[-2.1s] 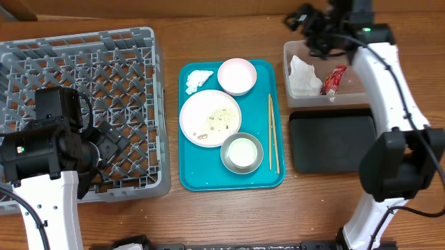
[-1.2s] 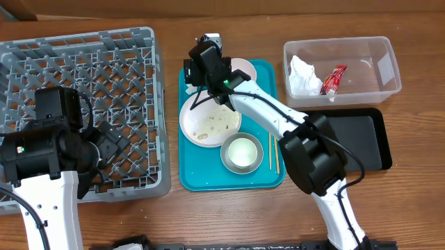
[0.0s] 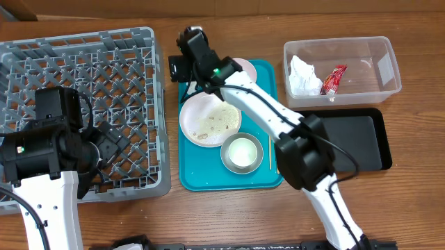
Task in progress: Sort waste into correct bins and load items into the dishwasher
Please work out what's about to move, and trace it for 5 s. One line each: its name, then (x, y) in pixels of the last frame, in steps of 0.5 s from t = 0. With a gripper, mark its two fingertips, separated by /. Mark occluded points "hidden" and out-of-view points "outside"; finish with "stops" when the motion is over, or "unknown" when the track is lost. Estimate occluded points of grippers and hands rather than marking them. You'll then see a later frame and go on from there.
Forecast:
crumpled white napkin: (198, 81) hidden hidden hidden hidden (322, 76) stops
robot's left gripper: (93, 180)/(122, 145) (93, 180)/(122, 145) (93, 180)/(122, 145) (93, 180)/(122, 145) (93, 180)/(122, 145) (93, 180)/(122, 145) (93, 180)/(122, 145) (93, 180)/(122, 145) (93, 180)/(122, 145) (93, 176)/(120, 141) (138, 152)/(166, 126)
robot's right gripper: (173, 67)/(198, 64) (184, 77)/(204, 76) (192, 78)/(197, 78) (198, 68)/(198, 68) (304, 43)/(304, 43) (315, 43)/(343, 63) (310, 45)/(338, 65) (363, 43)/(390, 71) (379, 44)/(405, 74) stops

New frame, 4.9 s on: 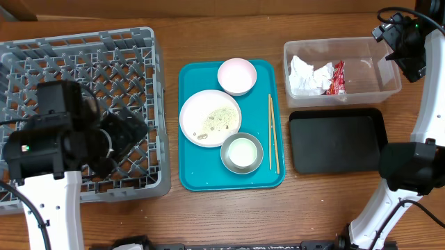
white cup: (243, 152) (243, 152) (243, 152) (243, 152) (243, 152) (243, 152) hidden hidden hidden hidden (181, 89)
robot's left gripper: (125, 156)/(149, 127) (208, 152)/(245, 154) (223, 151)/(245, 154) (234, 141)/(256, 148) (242, 145)/(260, 154) (248, 150)/(264, 158) (243, 156)/(258, 163) (247, 156)/(256, 160) (252, 159)/(252, 159) (261, 140)/(261, 140) (187, 79)/(187, 79)

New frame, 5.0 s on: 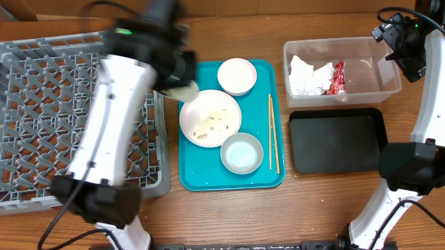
white cup: (181, 89) (120, 62) (110, 85) (108, 83) (115, 81) (119, 83) (114, 87) (104, 96) stops
robot's left gripper: (187, 79)/(187, 79) (115, 55)/(115, 55) (100, 75)/(100, 75) (97, 76)/(97, 76) (105, 73)/(105, 73) (110, 78)/(110, 77) (105, 82)/(105, 81) (92, 113)/(95, 107) (68, 98)/(74, 91) (109, 70)/(109, 70) (103, 84)/(103, 84)

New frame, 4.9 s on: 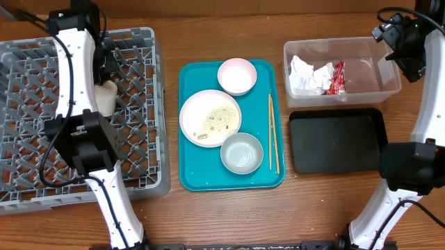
robot's left gripper: (103, 84)/(103, 84) (106, 81)/(106, 81) (105, 91)/(105, 91) (92, 98)/(92, 98) (98, 74)/(98, 74) (188, 88)/(213, 86) (241, 134)/(259, 140) (251, 158)/(267, 166) (242, 168)/(255, 176) (243, 169)/(254, 176) (243, 172)/(251, 177)

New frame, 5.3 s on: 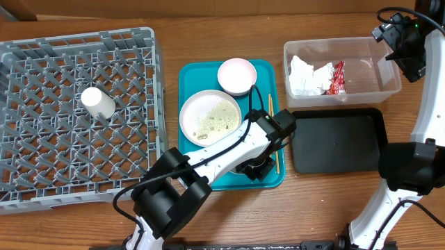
grey bowl: (242, 153) (236, 158) (230, 119) (181, 71) (97, 49) (61, 51) (57, 56) (57, 61) (60, 67) (57, 78) (55, 85)
robot's left gripper: (245, 173)/(250, 176) (250, 173)/(250, 174) (275, 150)/(275, 150) (194, 63)/(194, 63) (96, 34)/(96, 34) (57, 47)/(57, 47) (54, 58)/(54, 58) (51, 59)/(51, 59) (59, 65)/(59, 65) (50, 78)/(49, 75) (41, 95)/(42, 84)

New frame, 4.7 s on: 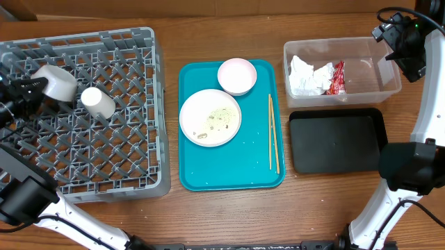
grey bowl: (54, 83) (56, 86) (58, 90) (59, 92) (59, 93) (57, 97) stops
robot's left gripper: (49, 85)/(48, 79) (14, 83)/(19, 70) (52, 66)/(52, 66) (47, 84)/(47, 84) (53, 84)/(53, 84) (46, 99)/(46, 99) (36, 77)/(36, 77) (133, 65)/(148, 58) (211, 98)/(231, 100) (193, 97)/(215, 99) (86, 98)/(121, 80)

